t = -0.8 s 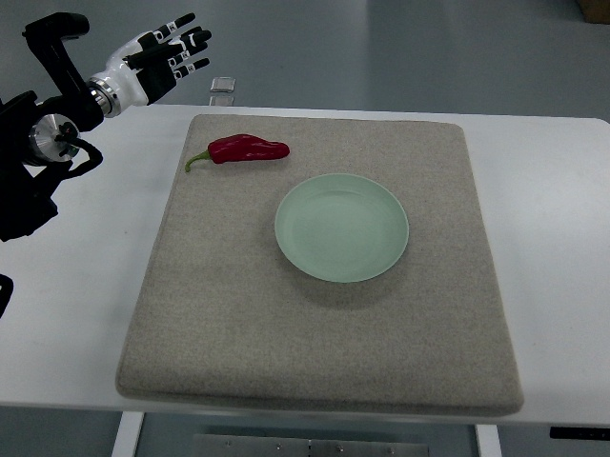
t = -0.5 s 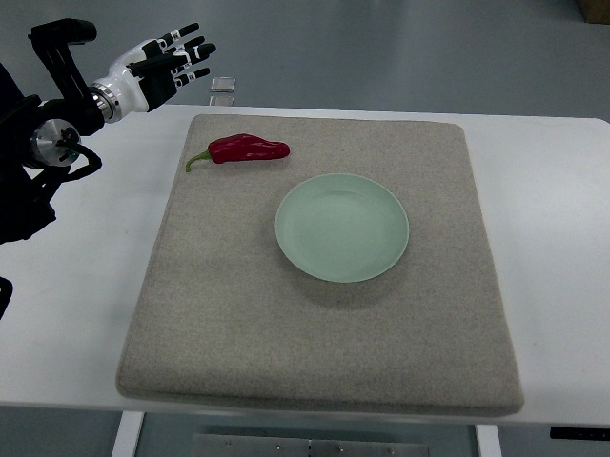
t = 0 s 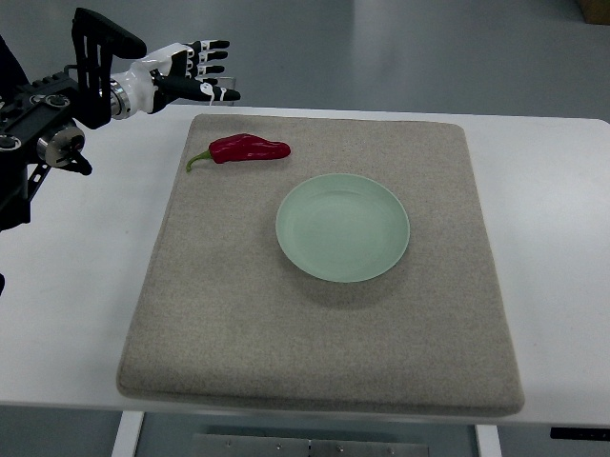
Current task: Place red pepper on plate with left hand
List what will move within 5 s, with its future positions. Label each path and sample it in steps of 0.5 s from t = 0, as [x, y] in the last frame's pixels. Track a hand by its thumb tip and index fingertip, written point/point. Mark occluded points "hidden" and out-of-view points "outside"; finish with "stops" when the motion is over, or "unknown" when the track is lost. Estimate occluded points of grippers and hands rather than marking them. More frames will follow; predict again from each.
red pepper: [244, 149] [244, 150] [244, 151] [243, 152] [243, 151] [264, 151] [300, 172] [326, 217] [338, 215] [345, 208] [345, 208]
left robot hand: [238, 95]/[229, 44] [231, 154]/[252, 92] [233, 162]/[253, 110] [236, 169]/[255, 128] [238, 168]/[253, 138] [258, 163]/[273, 139] [293, 185]/[313, 163] [319, 228]/[340, 209] [326, 217]/[359, 166] [318, 172]/[341, 93] [262, 103]/[257, 54]

